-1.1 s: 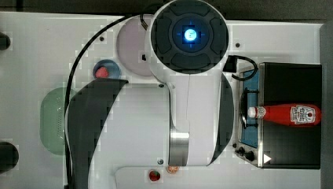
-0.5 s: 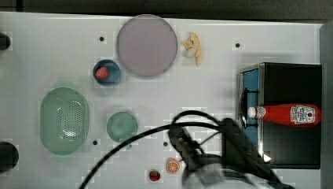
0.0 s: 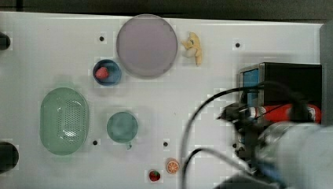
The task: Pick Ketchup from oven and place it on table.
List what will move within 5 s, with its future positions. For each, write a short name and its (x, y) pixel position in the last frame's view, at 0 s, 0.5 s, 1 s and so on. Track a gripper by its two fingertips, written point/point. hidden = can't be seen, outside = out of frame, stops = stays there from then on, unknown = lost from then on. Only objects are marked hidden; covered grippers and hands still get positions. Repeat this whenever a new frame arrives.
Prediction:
red ketchup bottle: (287, 114) (287, 114) (287, 114) (287, 114) (287, 114) (289, 114) (294, 107) (281, 94) hidden hidden hidden
gripper: (245, 155)/(229, 119) (286, 145)/(282, 112) (312, 140)/(312, 110) (303, 132)/(307, 105) (297, 129)/(299, 104) (300, 126)/(302, 108) (313, 121)/(311, 99) (287, 94)/(278, 65) (188, 76)/(169, 56) (159, 112)/(145, 99) (176, 120)/(167, 107)

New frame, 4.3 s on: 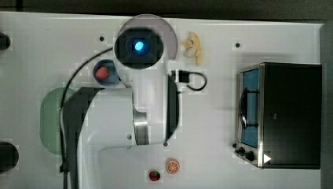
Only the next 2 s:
gripper: (158, 104)/(142, 88) (170, 121)/(160, 108) (183, 118)/(173, 103) (176, 117)/(164, 99) (179, 94)/(158, 65)

